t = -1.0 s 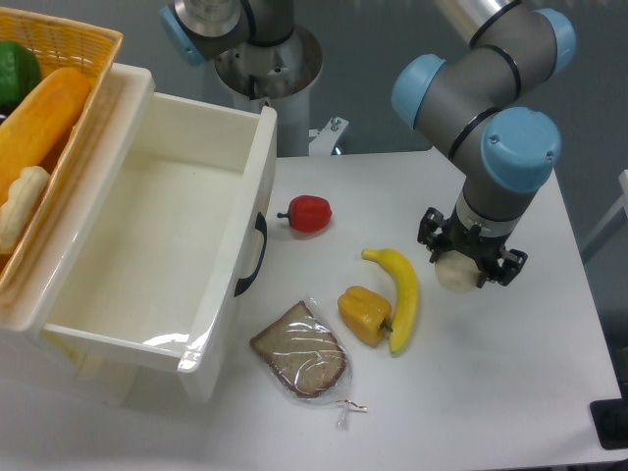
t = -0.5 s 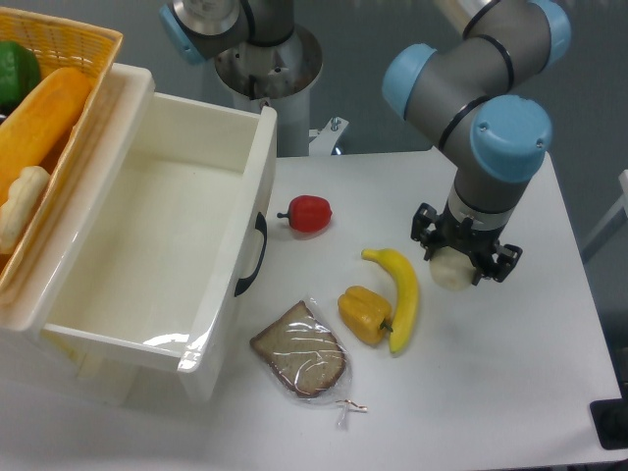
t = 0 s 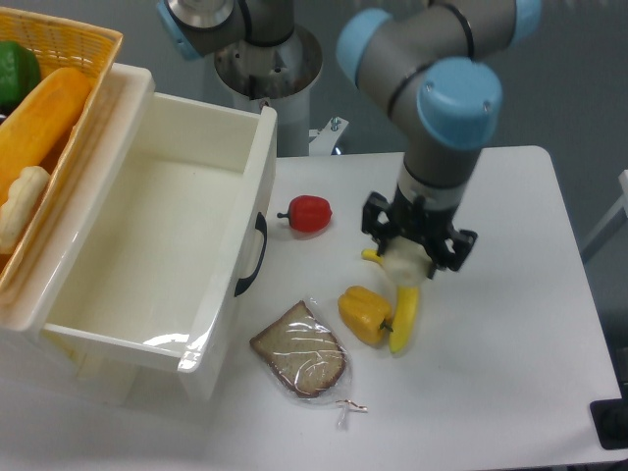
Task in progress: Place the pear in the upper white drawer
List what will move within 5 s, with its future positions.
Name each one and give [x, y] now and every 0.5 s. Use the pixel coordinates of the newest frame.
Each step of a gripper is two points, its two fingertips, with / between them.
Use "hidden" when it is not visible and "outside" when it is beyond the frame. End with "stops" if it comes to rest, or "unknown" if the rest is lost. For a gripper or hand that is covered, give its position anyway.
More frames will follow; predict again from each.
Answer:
pale cream pear: [407, 260] [323, 211] [234, 200] [186, 207] [178, 217] [177, 234] [185, 257] [192, 261] [198, 262] [203, 263] [204, 263]
gripper: [411, 272]/[401, 268] [333, 218]/[321, 214] [228, 211]/[217, 204] [186, 216]/[178, 207] [173, 228]/[165, 217] [176, 248]/[160, 223] [182, 269]/[156, 227] [180, 269]/[148, 222] [207, 244]/[160, 205] [358, 249]/[294, 225] [464, 264]/[407, 239]

